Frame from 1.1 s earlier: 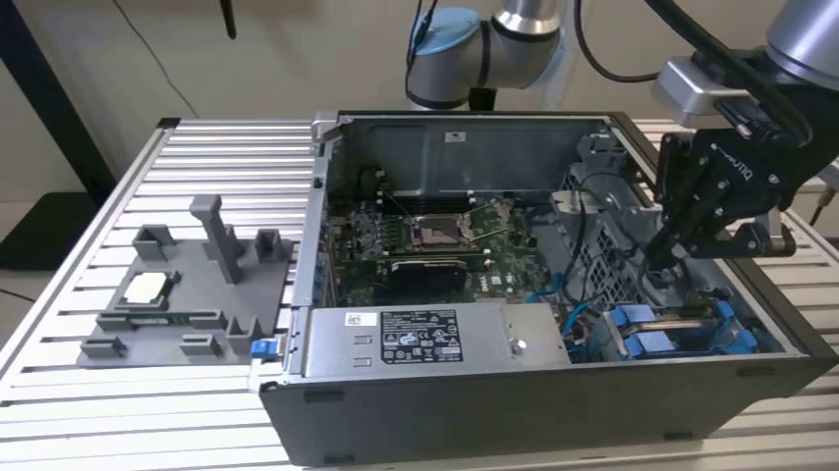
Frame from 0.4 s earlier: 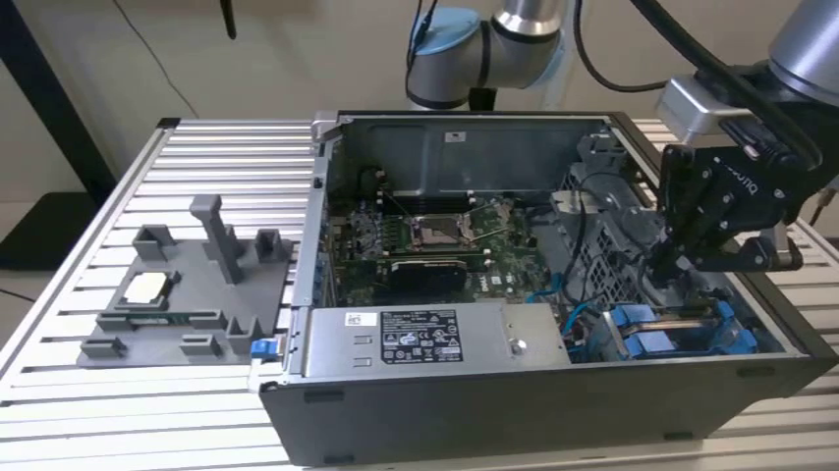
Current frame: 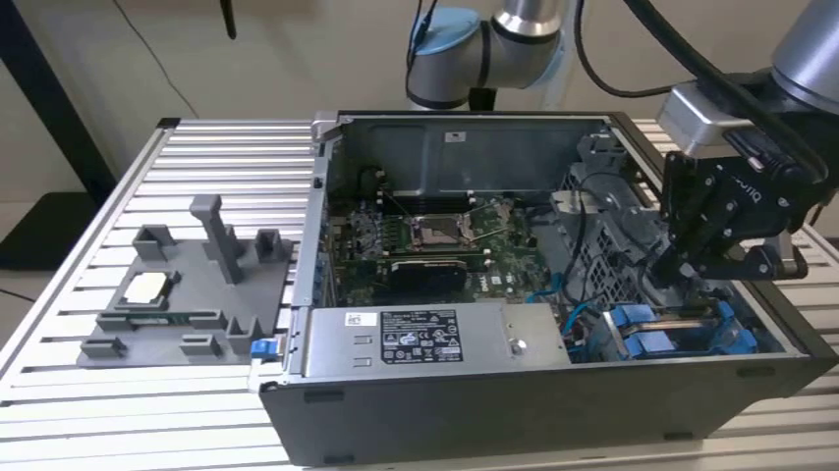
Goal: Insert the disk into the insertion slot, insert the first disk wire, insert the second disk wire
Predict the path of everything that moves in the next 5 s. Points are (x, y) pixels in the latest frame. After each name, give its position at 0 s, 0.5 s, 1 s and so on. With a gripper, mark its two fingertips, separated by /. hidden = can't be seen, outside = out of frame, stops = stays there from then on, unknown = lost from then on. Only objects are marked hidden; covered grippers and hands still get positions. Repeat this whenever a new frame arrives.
gripper: (664, 274)/(668, 280) (670, 281)/(674, 287) (675, 285)/(679, 290) (680, 288)/(684, 294) (681, 290)/(685, 296) (680, 292)/(684, 298) (680, 295)/(684, 301) (680, 298)/(684, 304) (678, 301)/(682, 307) (675, 303)/(680, 309) (684, 284)/(694, 297)

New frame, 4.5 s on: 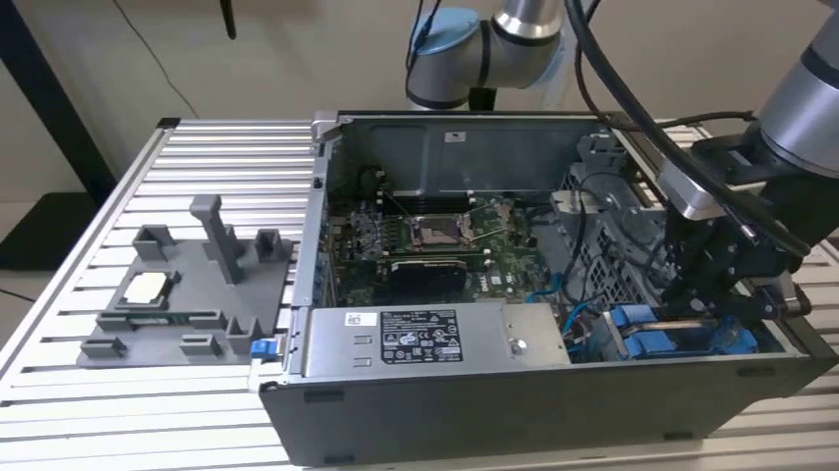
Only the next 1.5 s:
gripper: (675, 303)/(680, 309) (684, 284)/(694, 297) (697, 267)/(707, 280) (707, 253)/(718, 266)

